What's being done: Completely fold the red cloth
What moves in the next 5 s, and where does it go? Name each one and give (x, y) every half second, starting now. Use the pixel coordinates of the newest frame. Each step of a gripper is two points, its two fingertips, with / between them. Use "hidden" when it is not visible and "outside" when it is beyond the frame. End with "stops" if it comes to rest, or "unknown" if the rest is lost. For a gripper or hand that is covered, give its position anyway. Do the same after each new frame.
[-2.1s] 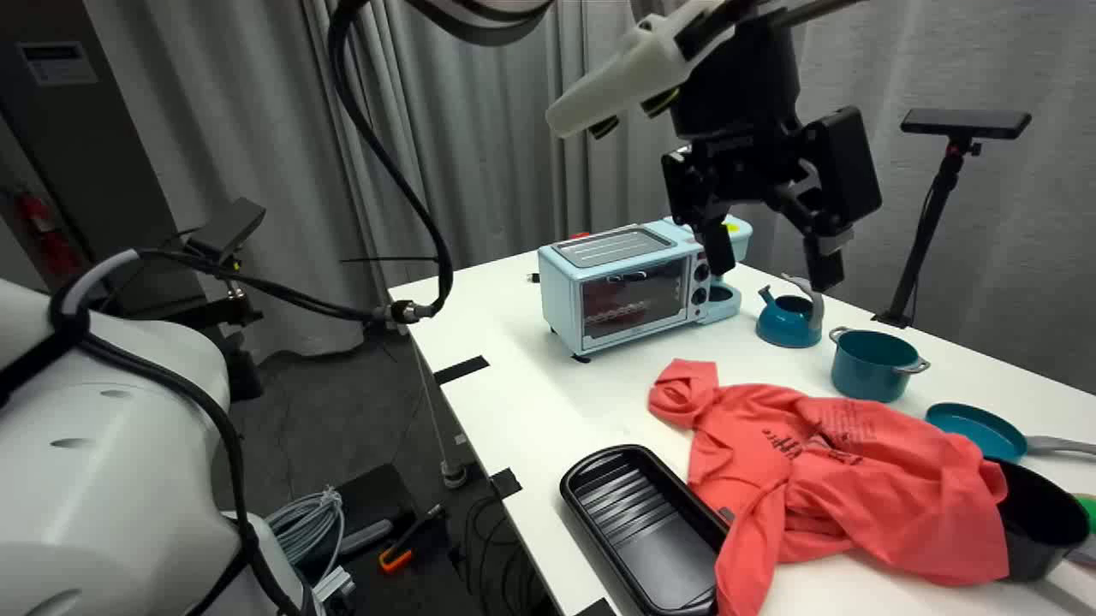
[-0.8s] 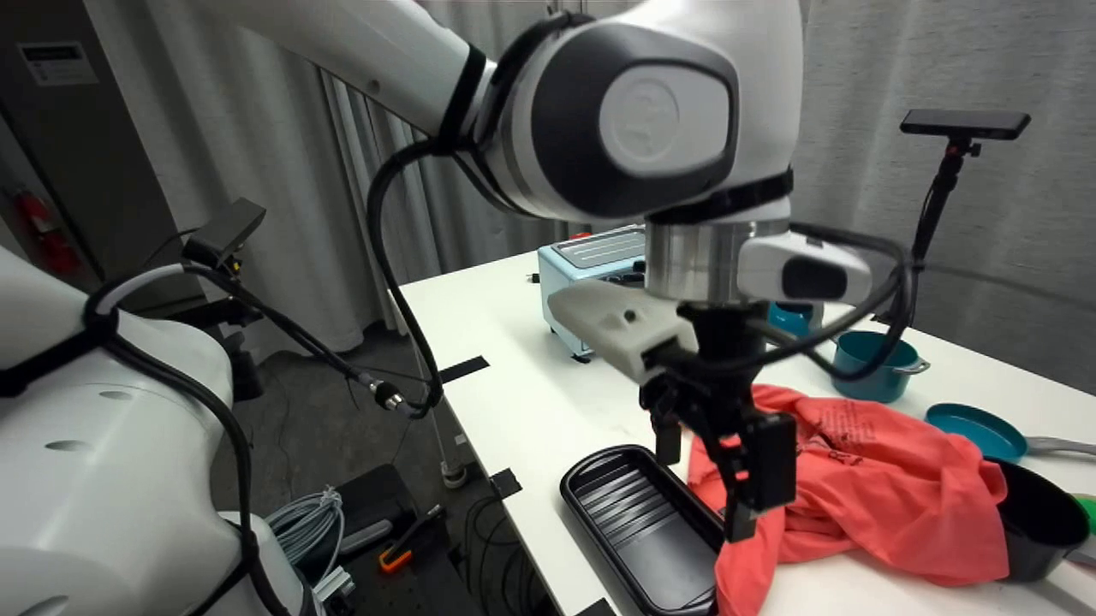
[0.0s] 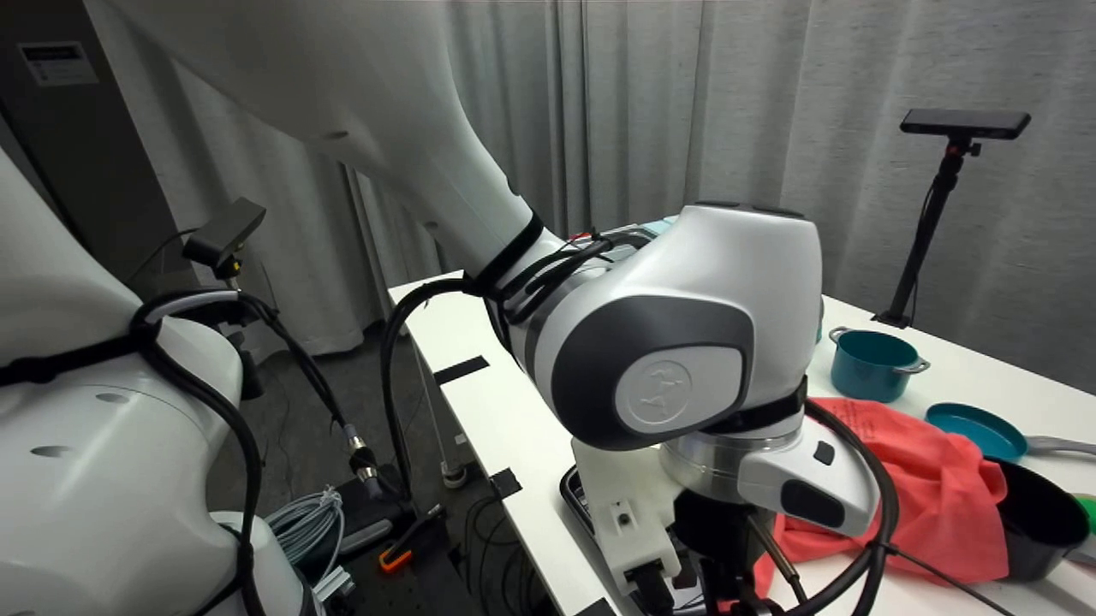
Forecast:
gripper: outside/(685, 589) outside/(690, 595) outside outside outside outside outside (781, 475)/(778, 470) (748, 358)/(747, 354) (750, 336)/(750, 330) (787, 365)/(791, 332)

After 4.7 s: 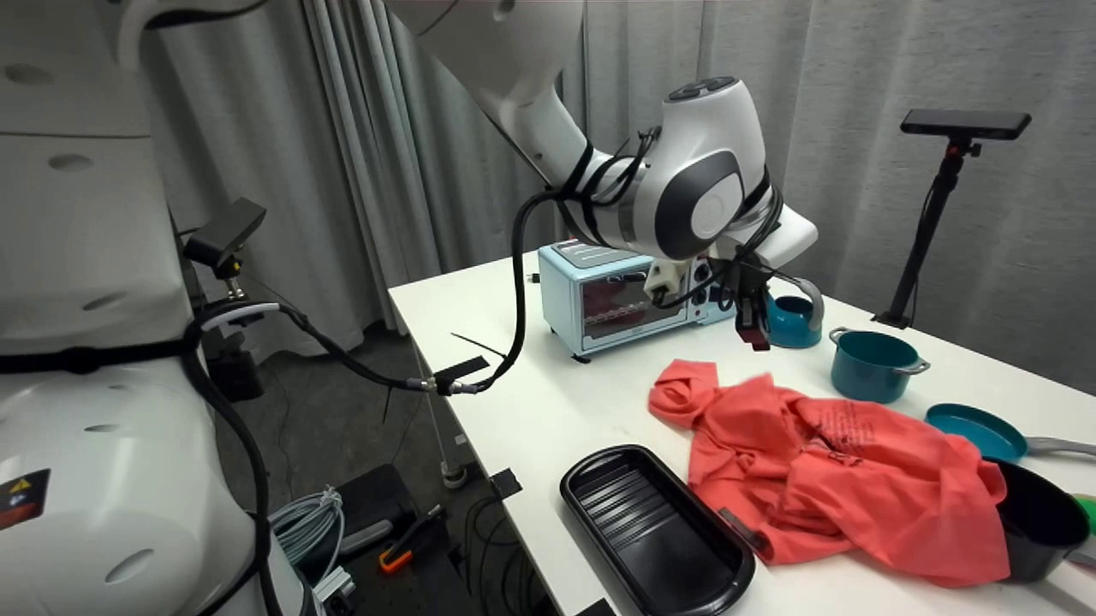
gripper: (761, 347)/(762, 332) (793, 368)/(800, 326) (769, 367)/(777, 324) (749, 358)/(753, 317) (704, 355)/(701, 319) (696, 375)/(690, 341) (694, 378)/(688, 350) (689, 377)/(687, 367) (687, 379)/(686, 379) (710, 361)/(710, 360) (718, 363)/(719, 362)

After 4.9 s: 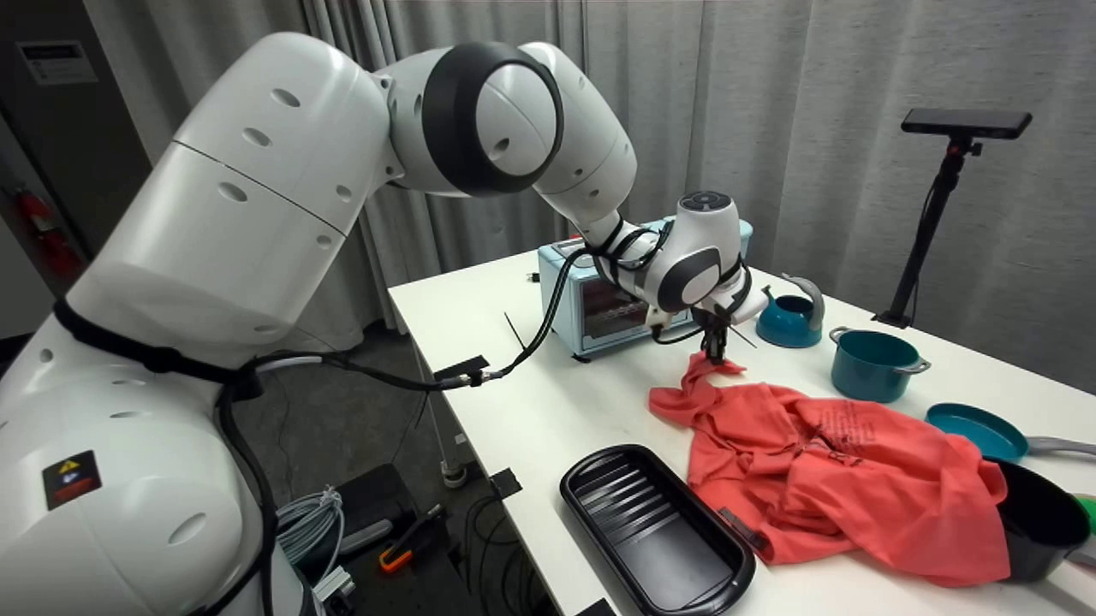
gripper: (718, 362)/(718, 361) (721, 366)/(721, 365) (731, 369)/(730, 368) (756, 363)/(750, 357) (746, 371)/(738, 362) (747, 374)/(734, 360) (741, 375)/(714, 346) (734, 376)/(714, 353) (729, 384)/(705, 354) (726, 388)/(703, 358) (715, 401)/(684, 380)

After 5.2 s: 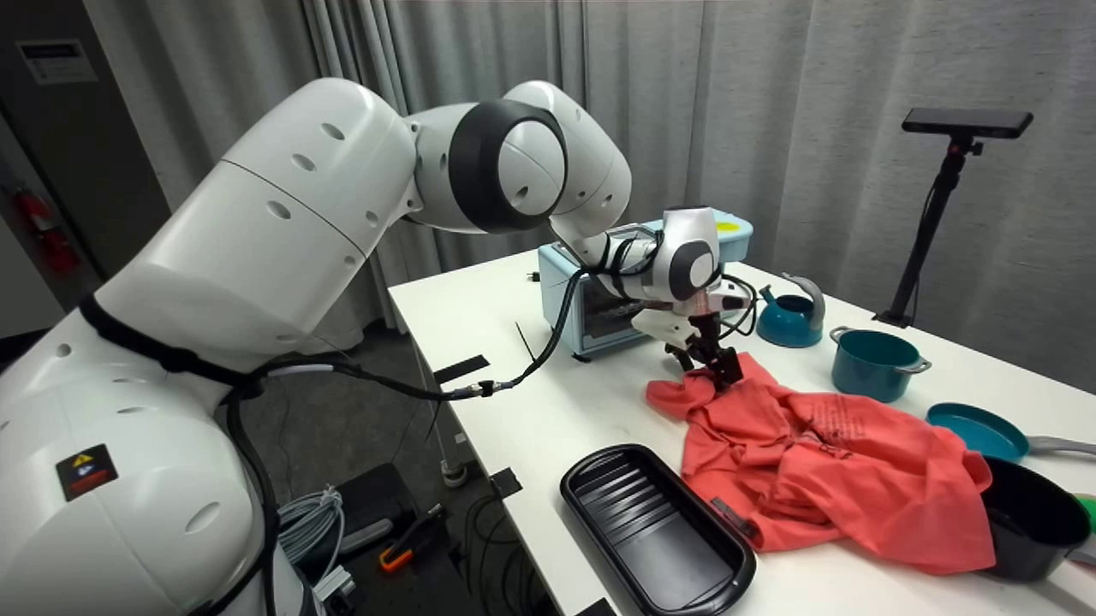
gripper: (721, 396)/(688, 379) (732, 389)/(708, 379) (732, 390)/(728, 389) (733, 389)/(733, 389) (762, 374)/(761, 374) (793, 371)/(793, 371) (842, 427)/(842, 426) (854, 517)/(843, 512) (853, 494)/(821, 475) (867, 441)/(823, 424) (908, 412)/(852, 401)

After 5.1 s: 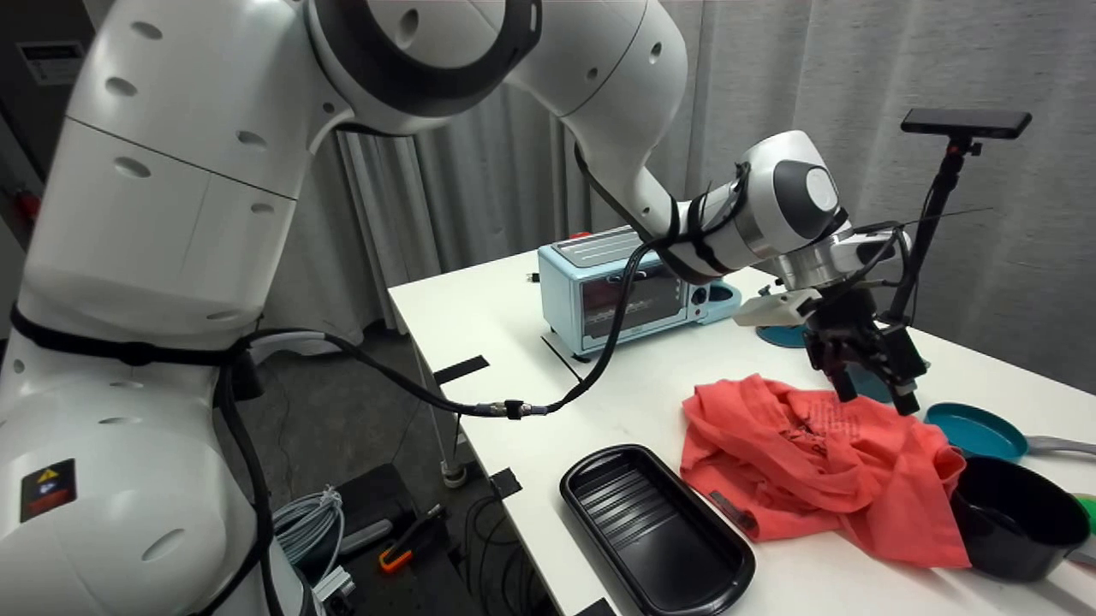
gripper: (908, 411)/(852, 400) (912, 412)/(856, 402) (950, 416)/(878, 408) (954, 443)/(875, 433) (975, 446)/(893, 437) (962, 464)/(903, 456) (960, 460)/(935, 457) (992, 457)/(956, 456) (1036, 406)/(950, 418) (985, 427)/(908, 432) (955, 454)/(925, 455)

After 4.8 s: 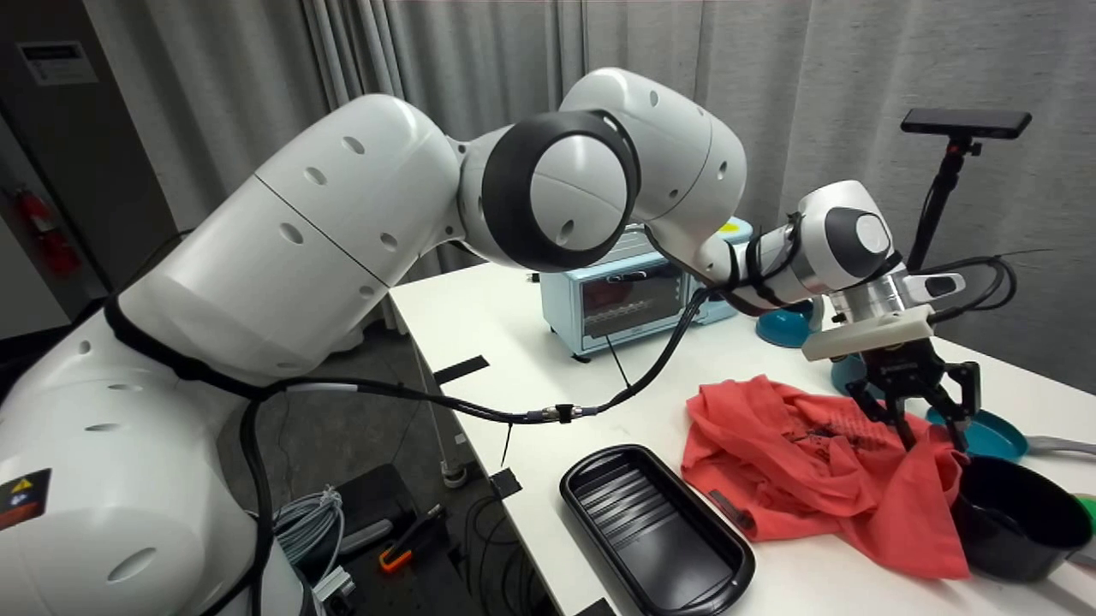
red cloth: (825, 469) (829, 465) (825, 458) (801, 446) (781, 450) (762, 454) (756, 455) stops
gripper: (964, 448)/(915, 450) (946, 448)/(943, 448) (937, 402)/(934, 402) (836, 352)/(833, 352) (745, 367)/(742, 367) (686, 390)/(683, 390) (667, 409)/(661, 407) (728, 402)/(686, 394) (811, 399)/(743, 391) (827, 463)/(764, 443) (802, 520)/(749, 490)

